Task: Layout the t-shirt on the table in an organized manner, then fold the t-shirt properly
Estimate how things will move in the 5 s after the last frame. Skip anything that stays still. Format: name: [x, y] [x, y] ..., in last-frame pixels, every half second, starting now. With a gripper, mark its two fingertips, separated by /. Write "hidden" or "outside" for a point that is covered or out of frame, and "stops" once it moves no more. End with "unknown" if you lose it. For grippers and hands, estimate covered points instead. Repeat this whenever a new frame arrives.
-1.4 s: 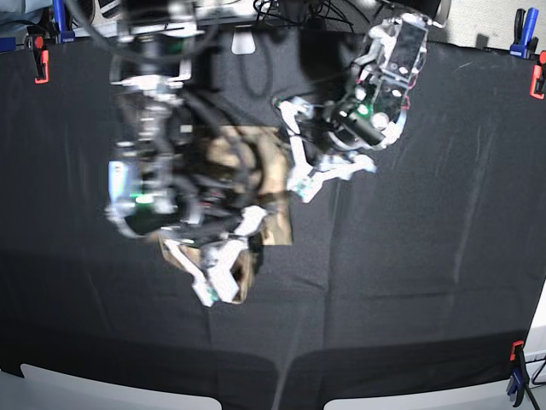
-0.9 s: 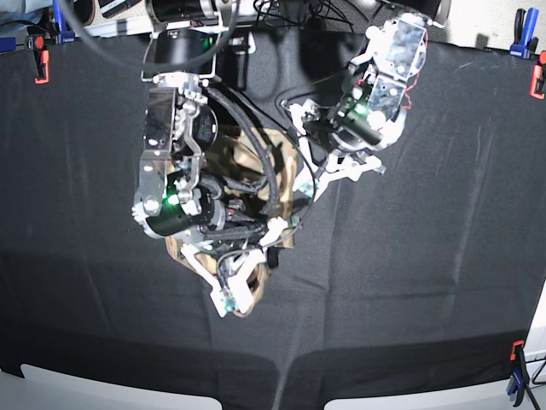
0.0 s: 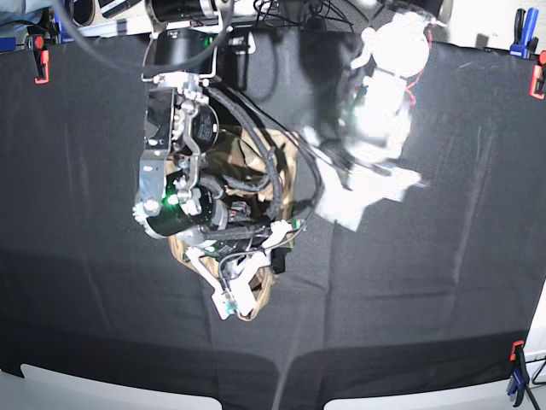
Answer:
camouflage t-shirt: [234, 204] [238, 193] [242, 191] [240, 190] [243, 192] [246, 189] [249, 184] [252, 179] stops
robot's left gripper: [373, 196]/[347, 186] [410, 210]/[382, 204] [385, 200]/[358, 191] [245, 175]/[222, 156] [254, 140]/[234, 124] [313, 186]/[290, 172] [341, 191]/[318, 177] [339, 213]/[314, 196] [385, 179]/[358, 164] [460, 119]/[431, 107] outside
robot's right gripper: [281, 266]/[280, 267] [314, 266]/[283, 276] [292, 320]/[258, 333] [212, 288]/[184, 294] [213, 247]/[189, 251] [217, 212]/[196, 218] [214, 164]/[191, 176] [163, 186]/[139, 192] [136, 131]/[110, 139] [122, 48]/[92, 62] outside

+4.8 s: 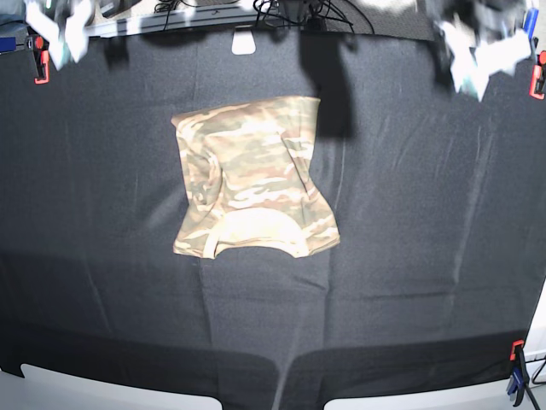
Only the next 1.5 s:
robot's left gripper: [466, 43]/[438, 31] outside outside outside
robot's right gripper: outside/[97, 4] outside outside outside

